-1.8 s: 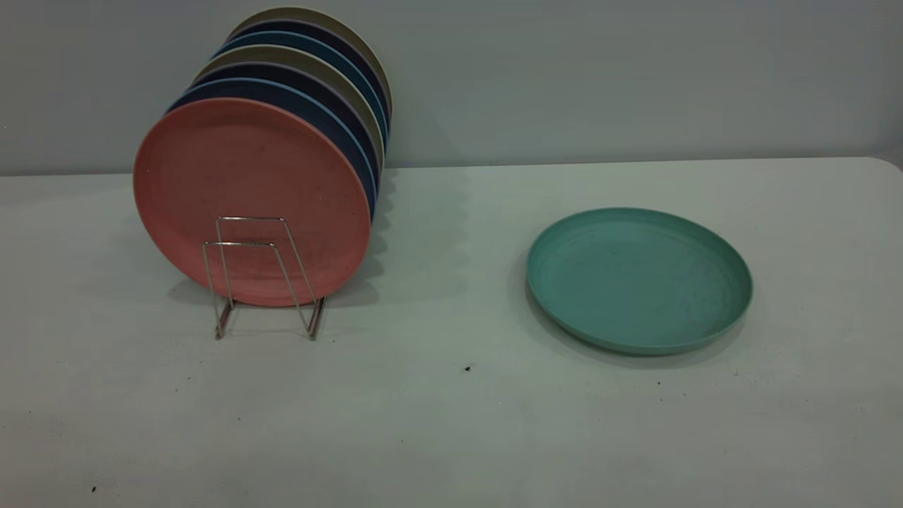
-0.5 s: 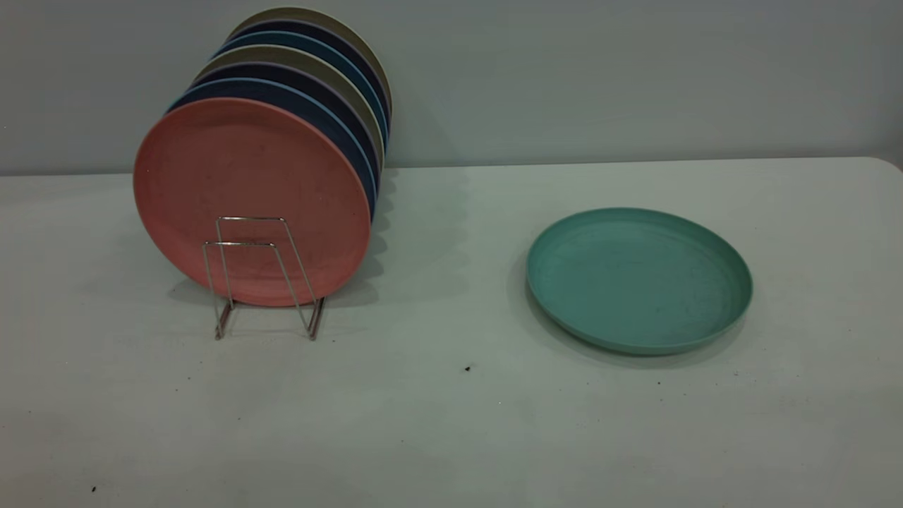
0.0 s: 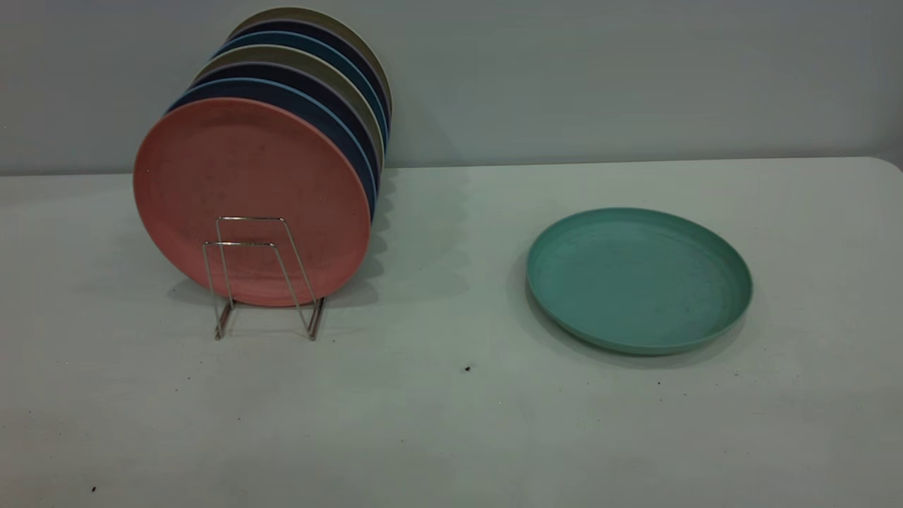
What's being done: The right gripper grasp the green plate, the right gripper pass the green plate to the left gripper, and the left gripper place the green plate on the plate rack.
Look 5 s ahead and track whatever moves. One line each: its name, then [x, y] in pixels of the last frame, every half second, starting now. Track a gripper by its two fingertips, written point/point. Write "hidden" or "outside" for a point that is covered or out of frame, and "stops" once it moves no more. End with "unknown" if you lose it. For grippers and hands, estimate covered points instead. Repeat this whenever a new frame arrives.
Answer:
green plate: [639, 279] [639, 279] [639, 279] [639, 279] [639, 279] [639, 279] [633, 277] [607, 268] [580, 258] [562, 253] [556, 255]
robot's left gripper: outside outside outside [20, 85]/[82, 75] [349, 181]/[398, 173] [402, 240]/[450, 233] [401, 233]/[449, 225] [406, 245]/[455, 235] [424, 273]/[472, 252] [453, 247]/[496, 224] [481, 243]/[492, 237]
robot's right gripper: outside outside outside [832, 149]/[893, 155] [719, 209]/[764, 225] [744, 246]/[778, 267] [713, 274]/[741, 292] [694, 283]/[695, 284] [662, 252]/[662, 253] [639, 240]/[639, 240] [629, 235]/[630, 237]

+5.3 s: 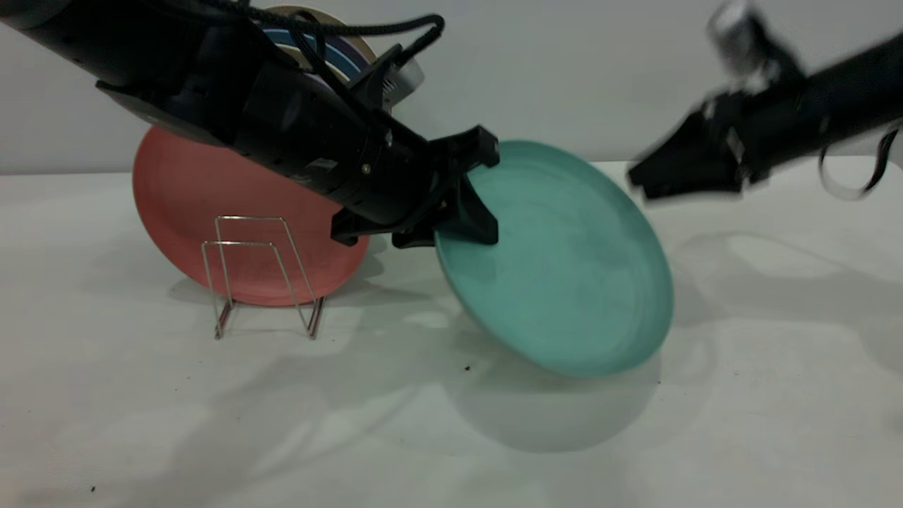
green plate: [555, 257] [428, 121] [178, 56] [132, 78] [145, 94] [159, 110] [174, 128] [197, 162] [219, 196] [238, 226] [238, 226]
robot's left gripper: [482, 240]/[493, 235] [366, 85]/[375, 82] outside outside [143, 4]/[139, 19] [162, 34]/[158, 48] [180, 50]/[177, 63] [193, 92]/[191, 105] [199, 100]/[194, 127] [201, 87]/[194, 125] outside
robot's right gripper: [633, 184]/[644, 195] outside outside outside outside outside outside outside outside outside outside

